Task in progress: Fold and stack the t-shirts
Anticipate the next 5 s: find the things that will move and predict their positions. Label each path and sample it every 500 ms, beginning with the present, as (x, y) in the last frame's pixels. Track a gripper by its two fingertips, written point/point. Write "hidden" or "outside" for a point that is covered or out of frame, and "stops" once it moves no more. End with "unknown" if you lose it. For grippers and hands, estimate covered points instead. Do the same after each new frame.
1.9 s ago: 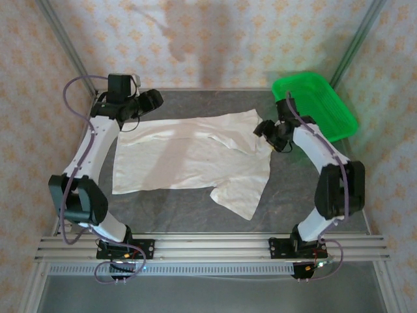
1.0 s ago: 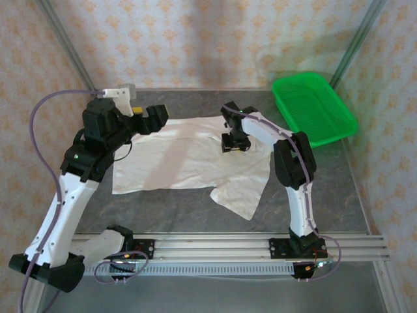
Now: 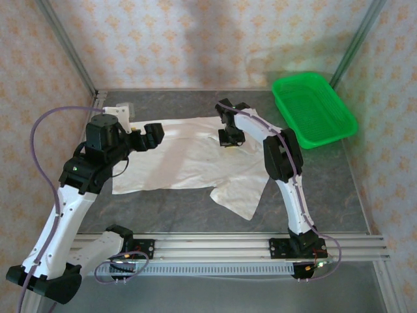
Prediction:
robot's left gripper: (136, 128)/(159, 126) (136, 132)/(160, 130) (137, 135)/(160, 132) (138, 138)/(161, 135) (140, 139)/(163, 136) (146, 141)/(168, 137) (174, 146)/(192, 142) (189, 147)/(206, 141) (204, 147)/(218, 138) (216, 146)/(227, 139) (217, 152)/(225, 147)
robot's right gripper: (229, 146)/(230, 146) (227, 148)/(227, 148) (221, 149)/(221, 149) (217, 150)/(225, 151) (243, 143)/(252, 146) (245, 148)/(251, 151) (246, 155)/(252, 158) (245, 156)/(247, 157) (251, 141)/(252, 141) (253, 138)/(253, 138) (256, 138)/(256, 139)

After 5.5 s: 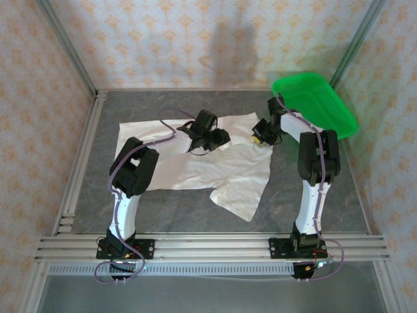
robot's left gripper: (221, 143)/(228, 140) (222, 146)/(228, 144) (220, 149)/(226, 147) (219, 150)/(225, 148) (219, 150)/(225, 148) (220, 148)/(225, 146) (222, 147)/(222, 147) (219, 145)/(219, 145) (215, 149)/(215, 149) (212, 151)/(212, 151) (205, 154)/(212, 152)
robot's right gripper: (255, 139)/(255, 139) (255, 139)/(255, 139) (255, 139)/(255, 139) (255, 139)/(255, 139) (255, 139)/(255, 139) (254, 139)/(254, 139) (254, 139)/(254, 139) (254, 139)/(254, 139) (256, 143)/(256, 143) (254, 154)/(254, 154) (252, 156)/(257, 161)

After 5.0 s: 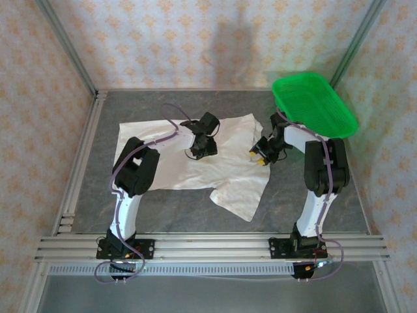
robot's left gripper: (205, 154)/(212, 152) (183, 140)/(198, 134) (146, 132)/(169, 122) (121, 181)/(143, 166) (114, 199)/(133, 181) (113, 199)/(130, 181) (112, 198)/(129, 180) (113, 198)/(130, 180) (113, 202)/(126, 185) (110, 202)/(118, 188) (113, 198)/(119, 189)
robot's right gripper: (252, 156)/(257, 161) (257, 148)/(269, 157) (268, 154)/(289, 165) (250, 203)/(264, 212) (248, 219)/(258, 225) (244, 218)/(252, 222) (251, 221)/(251, 221) (261, 210)/(261, 210) (266, 210)/(267, 210) stops

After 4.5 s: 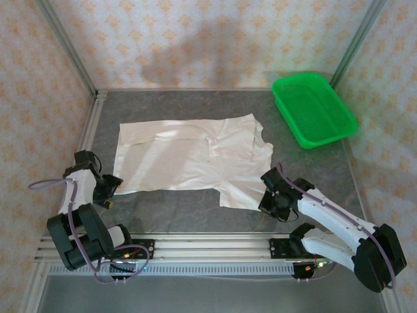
white t-shirt: (199, 160) (199, 160) (199, 160) (198, 160) (198, 160) (199, 165) (197, 164) (195, 161) (194, 156) (194, 154) (193, 152)
robot's left gripper: (111, 202)/(119, 188) (114, 198)/(119, 189) (116, 200)/(120, 193) (117, 197)/(118, 196) (113, 188)/(113, 188) (111, 189)/(111, 189) (110, 186)/(110, 186) (108, 180)/(108, 180) (107, 172)/(107, 172) (111, 162)/(111, 162) (113, 158)/(113, 158)
robot's right gripper: (266, 212)/(267, 212) (266, 212)/(266, 212) (265, 209)/(265, 209) (264, 207)/(264, 207) (265, 205)/(265, 205) (273, 207)/(273, 207) (266, 189)/(266, 189) (260, 167)/(260, 167) (257, 155)/(257, 155) (255, 145)/(255, 145) (260, 137)/(261, 137)

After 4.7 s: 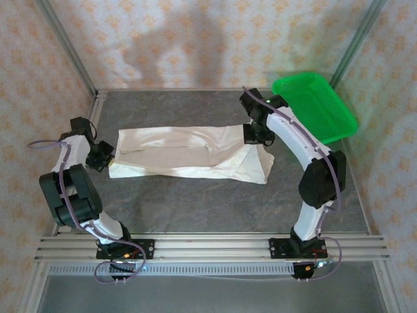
white t-shirt: (194, 153) (193, 152) (193, 151) (193, 150) (193, 149) (193, 149) (193, 149) (193, 150) (193, 150) (200, 157) (203, 159)
robot's left gripper: (111, 161)/(111, 161) (116, 157)/(116, 157) (112, 160)/(120, 151) (130, 155)/(141, 146) (130, 171)/(141, 162) (130, 173)/(141, 164) (129, 174)/(140, 166) (129, 175)/(140, 166) (127, 176)/(138, 167) (124, 180)/(135, 172) (121, 175)/(136, 164)
robot's right gripper: (256, 142)/(256, 142) (260, 136)/(260, 136) (257, 132)/(257, 132) (254, 124)/(254, 124) (251, 120)/(251, 120) (248, 123)/(248, 123) (253, 136)/(266, 137) (264, 161)/(276, 166) (266, 161)/(266, 161) (274, 167)/(275, 167) (273, 166)/(284, 170)

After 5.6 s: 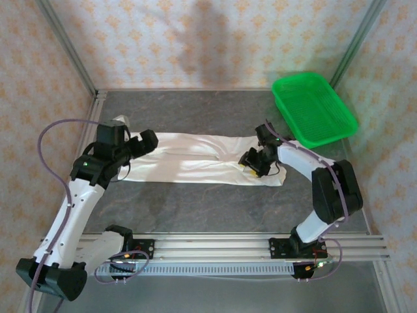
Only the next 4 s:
robot's left gripper: (130, 146)/(152, 137) (133, 149)/(155, 142) (131, 154)/(153, 147) (132, 159)/(154, 152) (132, 160)/(154, 153) (133, 164)/(154, 156) (134, 169)/(155, 161) (133, 173)/(154, 165) (133, 178)/(154, 169)
robot's right gripper: (242, 166)/(250, 172) (240, 166)/(244, 170) (240, 163)/(240, 163) (239, 164)/(241, 165) (241, 162)/(241, 162) (236, 151)/(236, 152) (230, 145)/(230, 145) (225, 144)/(225, 145) (220, 141)/(224, 145)

